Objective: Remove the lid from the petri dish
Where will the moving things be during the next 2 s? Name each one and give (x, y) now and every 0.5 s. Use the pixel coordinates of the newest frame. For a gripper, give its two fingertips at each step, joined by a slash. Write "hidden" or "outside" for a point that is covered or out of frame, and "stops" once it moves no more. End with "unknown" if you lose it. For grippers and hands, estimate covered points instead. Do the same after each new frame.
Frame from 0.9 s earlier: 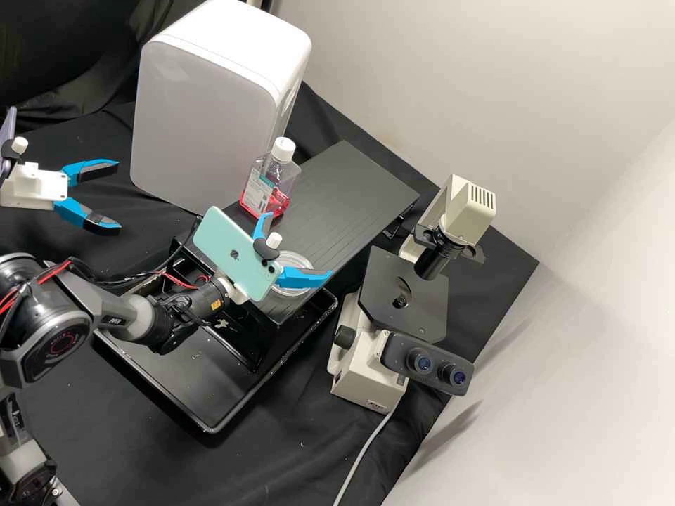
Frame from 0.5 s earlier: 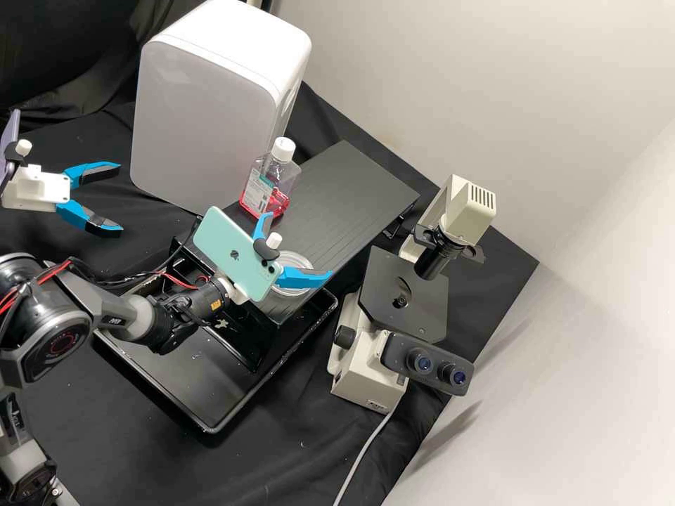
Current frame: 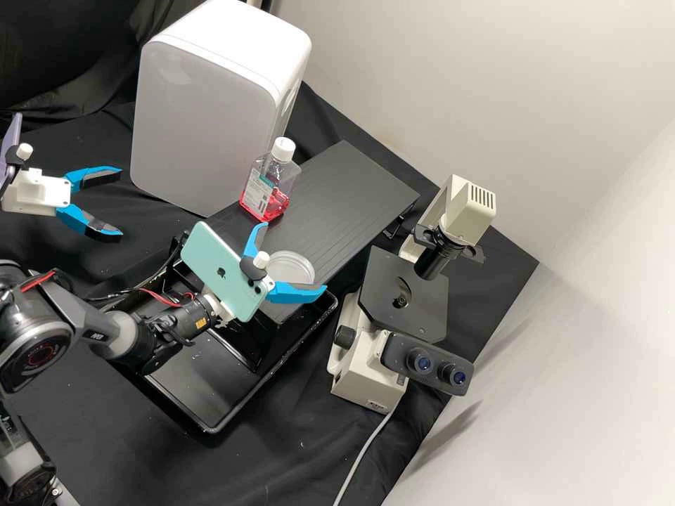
right gripper: (267, 224)/(326, 288) (274, 242)/(330, 310) (270, 240)/(327, 305) (268, 238)/(325, 301) (267, 237)/(324, 296)

